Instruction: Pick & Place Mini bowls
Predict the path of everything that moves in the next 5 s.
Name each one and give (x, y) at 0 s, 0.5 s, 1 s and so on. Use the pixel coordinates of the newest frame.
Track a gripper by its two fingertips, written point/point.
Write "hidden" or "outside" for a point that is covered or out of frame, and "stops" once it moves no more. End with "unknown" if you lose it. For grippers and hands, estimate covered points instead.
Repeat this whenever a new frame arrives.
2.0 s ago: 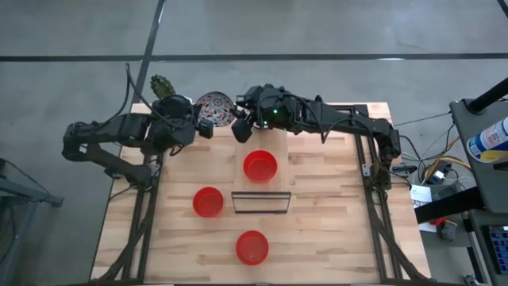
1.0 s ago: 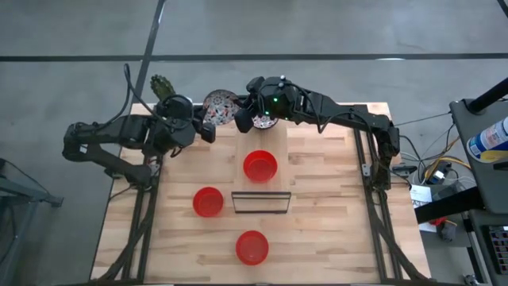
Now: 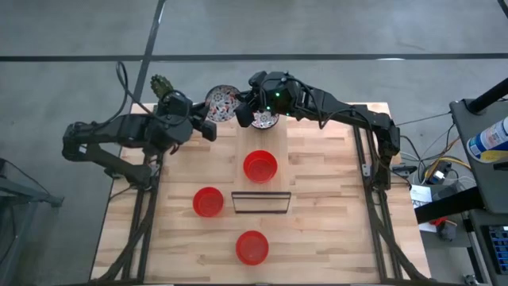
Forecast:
patterned ceramic bowl: (223, 103) (225, 99) (252, 91) (265, 101) (264, 107) (264, 112) stops
robot's left gripper: (205, 105)/(209, 106) (198, 98)/(209, 103) (202, 103)/(212, 108) (203, 104)/(213, 109) (204, 105)/(213, 110) (205, 110)/(215, 115) (208, 113)/(217, 118) (208, 113)/(217, 119) (209, 116)/(218, 121) (208, 129)/(217, 135) (194, 166)/(202, 171)
robot's right gripper: (235, 97)/(235, 97) (239, 90)/(239, 90) (265, 85)/(265, 85) (277, 96)/(277, 96) (276, 102)/(276, 102) (276, 108)/(276, 108) (274, 109)/(274, 109) (270, 105)/(274, 104) (271, 101)/(276, 100) (269, 104)/(274, 103) (264, 98)/(268, 96)

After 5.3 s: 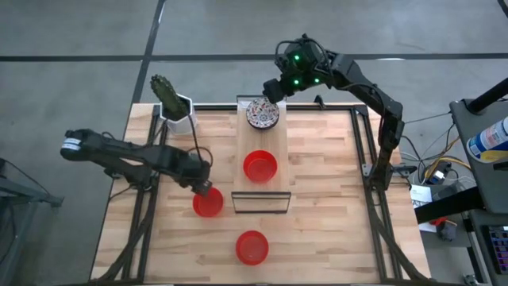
red bowl: (208, 202) (208, 202) (208, 197) (208, 184) (207, 171) (205, 150) (198, 119) (196, 107) (199, 105) (203, 108) (208, 108)
robot's left gripper: (193, 182)/(201, 187) (194, 190)/(202, 194) (194, 193)/(198, 195) (201, 192)/(201, 192) (196, 173)/(197, 173) (200, 147)/(200, 147) (187, 114)/(187, 114) (180, 101)/(180, 101) (182, 98)/(182, 98) (190, 103)/(190, 103) (192, 103)/(194, 104)
robot's right gripper: (263, 93)/(266, 92) (261, 98)/(264, 96) (260, 99)/(264, 97) (260, 100)/(263, 98) (259, 100)/(262, 99) (251, 103)/(252, 101) (231, 103)/(232, 101) (222, 105)/(226, 100) (210, 113)/(217, 102) (212, 107)/(218, 99) (219, 102)/(219, 101)

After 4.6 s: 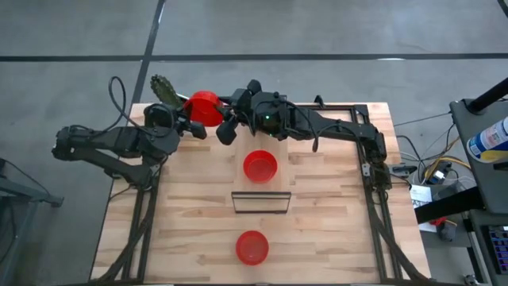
red bowl: (204, 109) (210, 108) (217, 111) (224, 117) (237, 124) (256, 139) (259, 149) (261, 158) (260, 163) stops
robot's left gripper: (191, 103)/(191, 103) (192, 102)/(196, 104) (191, 100)/(200, 104) (188, 90)/(197, 95) (182, 86)/(191, 91) (182, 87)/(191, 91) (183, 88)/(192, 92) (187, 92)/(195, 97) (188, 93)/(196, 97) (195, 99)/(202, 104) (223, 156)/(225, 162)
robot's right gripper: (213, 106)/(218, 100) (220, 101)/(221, 100) (227, 97)/(227, 96) (232, 103)/(232, 103) (245, 110)/(245, 110) (263, 126)/(263, 126) (267, 136)/(267, 136) (268, 145)/(268, 145) (266, 150)/(266, 150) (261, 153)/(264, 148) (258, 148)/(262, 140)

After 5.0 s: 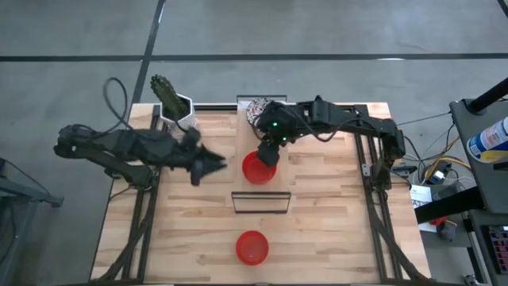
red bowl: (252, 248) (252, 248) (252, 248) (252, 248) (250, 242) (249, 216) (248, 177) (248, 138) (247, 119) (247, 112) (248, 109)
robot's left gripper: (223, 156)/(225, 162) (235, 205)/(239, 209) (234, 236)/(241, 238) (234, 237)/(241, 239) (234, 237)/(238, 238) (246, 238)/(246, 238) (245, 190)/(245, 190) (233, 133)/(233, 133) (224, 102)/(224, 102) (223, 98)/(223, 98) (227, 103)/(228, 103)
robot's right gripper: (258, 148)/(262, 140) (271, 141)/(273, 133) (287, 141)/(288, 133) (288, 144)/(289, 136) (288, 147)/(289, 140) (287, 148)/(288, 142) (290, 139)/(291, 133) (289, 126)/(290, 123) (269, 115)/(274, 106) (254, 111)/(260, 102) (261, 104)/(261, 104)

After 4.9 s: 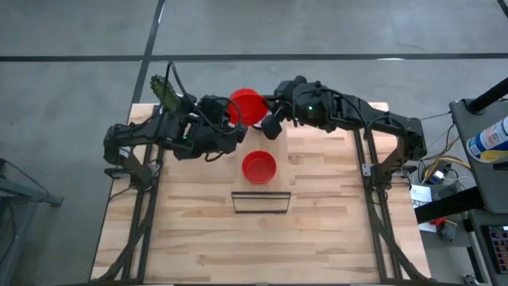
red bowl: (247, 107) (255, 115) (264, 137) (264, 148) (263, 157) (261, 163) stops
robot's left gripper: (226, 103)/(227, 103) (228, 97)/(236, 102) (228, 93)/(237, 98) (225, 92)/(234, 97) (225, 94)/(234, 99) (223, 95)/(232, 101) (223, 97)/(231, 103) (222, 98)/(231, 104) (217, 108)/(219, 110) (222, 133)/(222, 133) (204, 141)/(204, 141)
robot's right gripper: (260, 103)/(260, 103) (264, 106)/(264, 106) (271, 125)/(272, 125) (274, 143)/(274, 143) (272, 148)/(272, 148) (268, 156)/(268, 156) (271, 158)/(271, 157) (264, 155)/(270, 150) (256, 148)/(257, 147) (250, 148)/(250, 148) (266, 142)/(266, 142)

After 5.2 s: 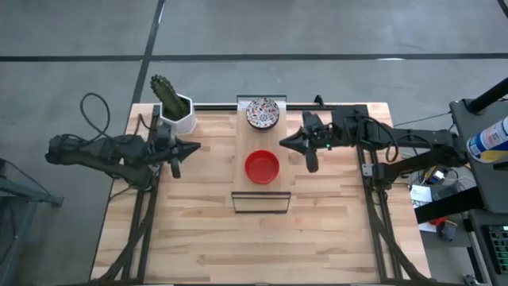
robot's left gripper: (199, 143)/(199, 143) (205, 156)/(205, 156) (203, 164)/(203, 164) stops
robot's right gripper: (277, 142)/(277, 142) (295, 156)/(295, 156) (306, 163)/(306, 163) (314, 166)/(314, 166) (319, 164)/(319, 164) (316, 165)/(316, 165) stops

